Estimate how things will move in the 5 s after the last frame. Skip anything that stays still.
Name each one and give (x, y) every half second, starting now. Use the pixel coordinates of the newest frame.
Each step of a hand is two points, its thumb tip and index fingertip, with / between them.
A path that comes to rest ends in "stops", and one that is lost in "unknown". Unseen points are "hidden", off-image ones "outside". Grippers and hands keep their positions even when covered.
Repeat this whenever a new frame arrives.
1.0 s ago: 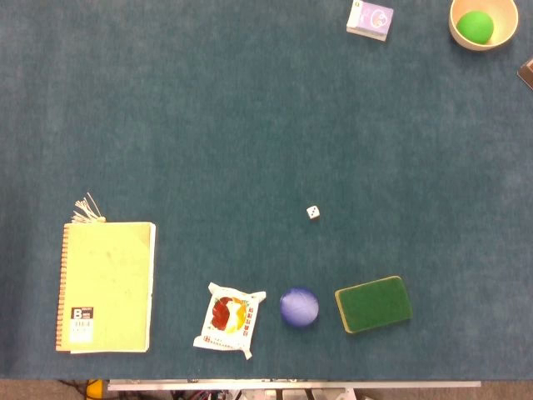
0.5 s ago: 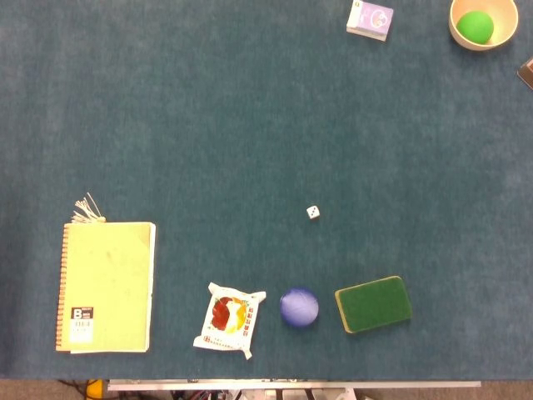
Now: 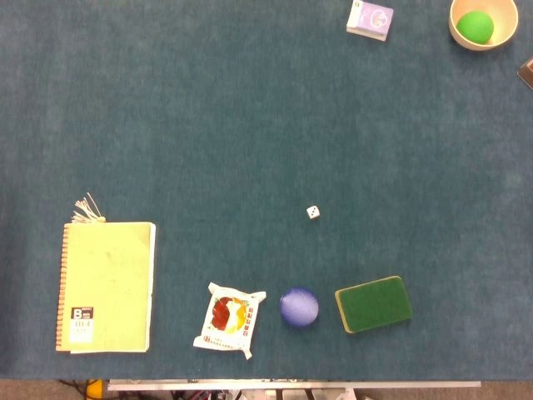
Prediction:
small white die: (313, 212) (313, 212) (313, 212) (313, 212) (313, 212) (313, 212) (313, 212) (313, 212) (313, 212) (311, 213) (303, 217)
right robot hand: outside (418, 179)/(389, 138) (399, 171)/(372, 140) (373, 164)/(355, 148) (351, 173)/(340, 169) (337, 188)/(325, 191) (333, 198)/(321, 206) (340, 197)/(327, 205) (336, 198)/(322, 208) (331, 200)/(317, 209) (323, 203)/(308, 214)

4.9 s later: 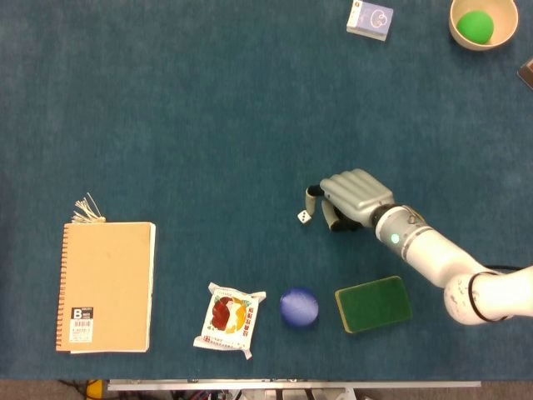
small white die: (304, 217) (299, 221) (297, 222) (296, 223) (296, 223) (295, 222) (291, 221) (280, 224) (272, 227) stops
right robot hand: (325, 202)/(310, 213) (318, 206)/(301, 218) (313, 210)/(296, 222) (317, 216)/(300, 228) (322, 218)/(307, 231) (323, 218)/(307, 230) (319, 215)/(300, 223) (308, 216)/(288, 224) (298, 216)/(277, 223) (312, 208)/(289, 210) (377, 188)/(355, 169)

